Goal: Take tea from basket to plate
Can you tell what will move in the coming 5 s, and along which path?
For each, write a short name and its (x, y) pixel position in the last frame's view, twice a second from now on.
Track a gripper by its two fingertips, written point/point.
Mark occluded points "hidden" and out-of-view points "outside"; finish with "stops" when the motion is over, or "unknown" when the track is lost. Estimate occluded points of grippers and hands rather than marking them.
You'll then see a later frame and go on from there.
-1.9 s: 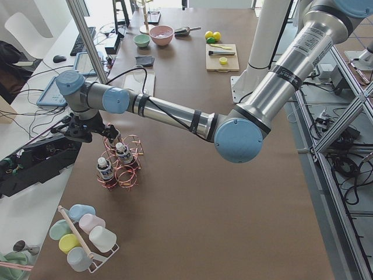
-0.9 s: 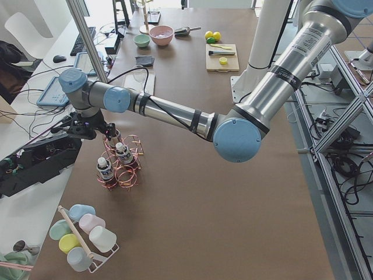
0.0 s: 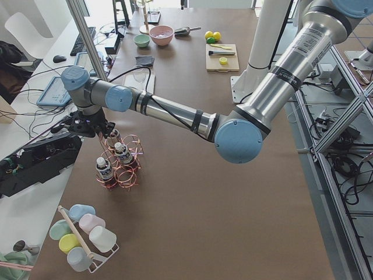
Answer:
copper wire basket: (119, 162) (128, 144) (144, 122) (162, 99) (173, 84) (184, 72) (194, 71) (197, 73) (199, 74) stops
tea bottle with white cap: (115, 142) (121, 125) (136, 105) (155, 84) (167, 72) (179, 61) (188, 61) (190, 63) (191, 64) stops
tea bottle with white cap: (105, 172) (113, 155) (130, 133) (149, 108) (162, 93) (175, 80) (186, 79) (188, 80) (190, 81) stops
tea bottle with white cap: (125, 156) (134, 140) (150, 119) (168, 97) (179, 82) (191, 70) (200, 70) (202, 71) (205, 72) stops
robot's left gripper: (107, 137)/(101, 136) (110, 124)/(105, 123) (134, 93)/(129, 92) (157, 68)/(152, 67) (171, 52)/(167, 51) (184, 44)/(180, 44) (194, 45)/(190, 45) (195, 46)/(192, 46) (197, 49)/(194, 48) (198, 50)/(194, 50) (197, 52)/(194, 52)
robot's right gripper: (183, 7)/(184, 3) (184, 8)/(184, 3) (186, 7)/(185, 2) (186, 7)/(185, 2) (186, 6)/(185, 1) (186, 1)/outside (187, 0)/outside (186, 1)/outside (183, 0)/outside outside (179, 5)/(172, 3)

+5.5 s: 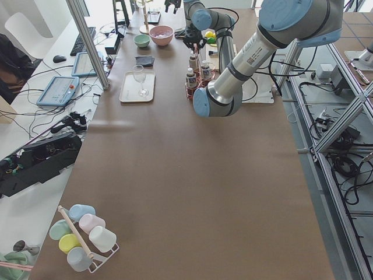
tea bottle with white cap: (194, 66) (189, 67) (184, 68) (187, 67) stops
tea bottle with white cap: (206, 75) (202, 76) (198, 76) (201, 75) stops
robot's right gripper: (174, 13)/(167, 12) (177, 26)/(169, 26) (186, 32)/(176, 32) (191, 41)/(180, 38) (194, 47)/(183, 44) (195, 51)/(183, 47) (195, 53)/(184, 49) (196, 55)/(185, 51) (194, 55)/(184, 51) (189, 52)/(179, 49) (190, 52)/(180, 50)

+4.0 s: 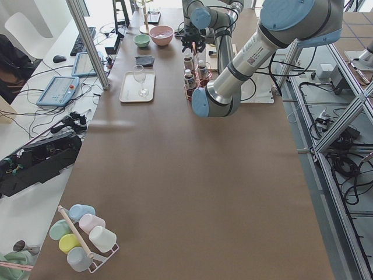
copper wire basket: (198, 77) (198, 77) (198, 77) (198, 77) (198, 77) (198, 77) (198, 77) (198, 77) (193, 76) (186, 76) (178, 78)
tea bottle with white cap: (189, 66) (189, 66) (189, 66) (189, 66) (189, 66) (189, 65) (189, 61) (189, 57) (180, 54) (168, 50) (156, 47)
tea bottle with white cap: (191, 85) (191, 85) (191, 85) (191, 85) (191, 85) (191, 85) (191, 85) (191, 85) (185, 85) (179, 85) (170, 87)
tea bottle with white cap: (203, 75) (203, 75) (203, 75) (203, 75) (203, 75) (203, 75) (203, 75) (203, 75) (198, 74) (192, 74) (184, 76)
robot's left gripper: (196, 52)/(192, 52) (196, 52)/(192, 52) (196, 52)/(192, 52) (196, 52)/(192, 52) (196, 52)/(192, 52) (196, 52)/(192, 52) (196, 52)/(192, 52) (196, 52)/(192, 52) (196, 52)/(192, 52) (195, 52)/(191, 52) (179, 53)/(175, 53)
robot's right gripper: (194, 55)/(183, 51) (188, 52)/(179, 49) (190, 52)/(180, 50) (192, 54)/(183, 52) (191, 56)/(182, 54) (190, 57)/(182, 55) (187, 56)/(184, 55) (188, 47)/(184, 46) (181, 30)/(178, 29) (171, 24)/(167, 23) (151, 35)/(148, 33)

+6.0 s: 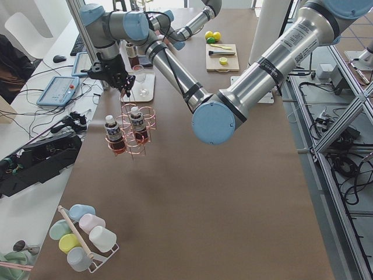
copper wire basket: (131, 127) (123, 141) (115, 156) (117, 165) stops
tea bottle with white cap: (132, 55) (136, 61) (140, 66) (142, 68) stops
tea bottle with white cap: (115, 135) (107, 152) (98, 169) (97, 180) (100, 177) stops
tea bottle with white cap: (138, 125) (130, 140) (121, 154) (123, 165) (126, 166) stops
robot's left gripper: (129, 97)/(124, 96) (100, 131)/(95, 130) (95, 148)/(90, 147) (94, 156)/(84, 153) (99, 159)/(80, 152) (125, 166)/(109, 156) (153, 168)/(141, 154) (170, 191)/(164, 172) (170, 192)/(167, 172) stops
robot's right gripper: (128, 42)/(126, 40) (133, 50)/(132, 48) (137, 54)/(135, 52) (138, 56)/(136, 54) (141, 56)/(137, 50) (145, 51)/(139, 46) (155, 49)/(148, 44) (174, 48)/(166, 45) (185, 50)/(179, 46) (189, 39)/(185, 35) (193, 22)/(192, 18)

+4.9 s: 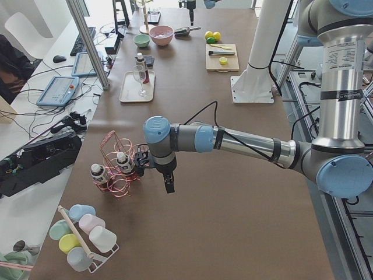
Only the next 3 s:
robot's right gripper: (193, 24)/(192, 20) (194, 13)/(195, 8) (191, 7)/(192, 1) stops

